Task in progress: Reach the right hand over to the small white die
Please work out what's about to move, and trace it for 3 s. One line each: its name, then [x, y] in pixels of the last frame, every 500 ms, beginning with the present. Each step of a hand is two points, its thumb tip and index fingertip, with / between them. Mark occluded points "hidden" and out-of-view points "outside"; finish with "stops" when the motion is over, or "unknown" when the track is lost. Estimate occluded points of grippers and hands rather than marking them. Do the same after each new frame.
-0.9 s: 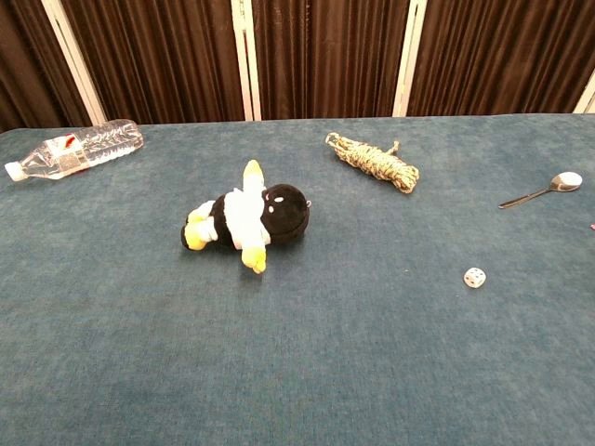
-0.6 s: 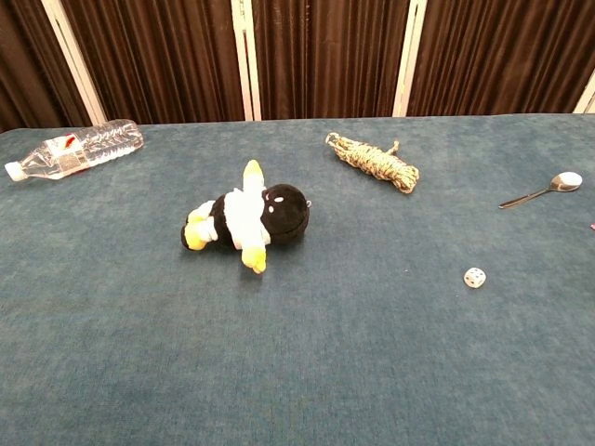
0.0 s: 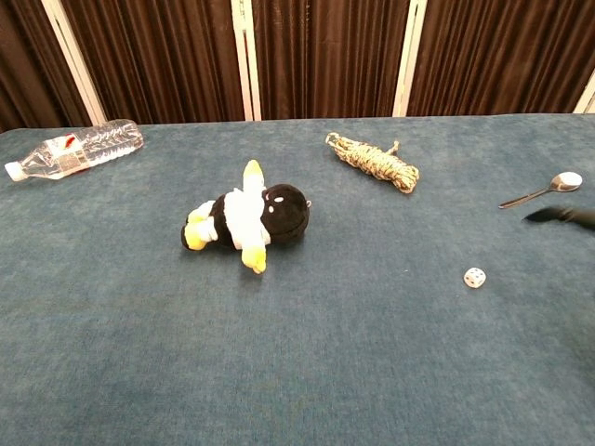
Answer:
small white die: [475, 278] [475, 278] [475, 278] [483, 284] stops
right hand: [593, 293]/[526, 218] [533, 324]/[468, 258] [537, 334]/[473, 271] [558, 352]/[487, 287] [577, 352]/[500, 281] outside outside

